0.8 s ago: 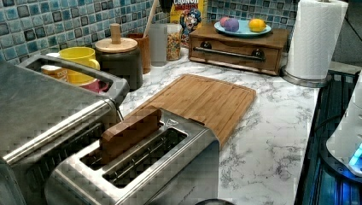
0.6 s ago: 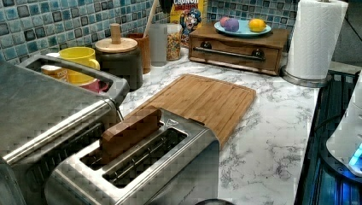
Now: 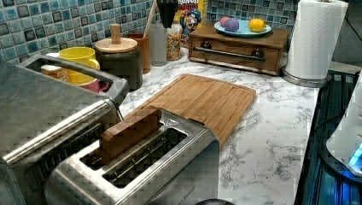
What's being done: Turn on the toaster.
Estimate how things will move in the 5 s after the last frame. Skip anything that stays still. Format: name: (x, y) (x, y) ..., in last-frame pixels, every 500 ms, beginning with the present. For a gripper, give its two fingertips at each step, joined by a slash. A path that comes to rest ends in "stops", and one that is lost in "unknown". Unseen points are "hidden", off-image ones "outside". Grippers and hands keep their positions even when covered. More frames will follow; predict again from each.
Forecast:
brown toast slice: (132, 139) (132, 139) (132, 139) (132, 139) (132, 139) (132, 139) (132, 140) (133, 143) (133, 146) (133, 150) (132, 156)
black robot gripper: (166, 28)/(169, 27) (170, 45)/(173, 44) (175, 63)/(178, 62) (186, 84)/(189, 82) (193, 99)/(195, 98) (193, 106)/(196, 105) (194, 113)/(197, 112) (194, 120)/(197, 119) (195, 127)/(198, 125) (195, 134)/(198, 132) (194, 141)/(197, 139)

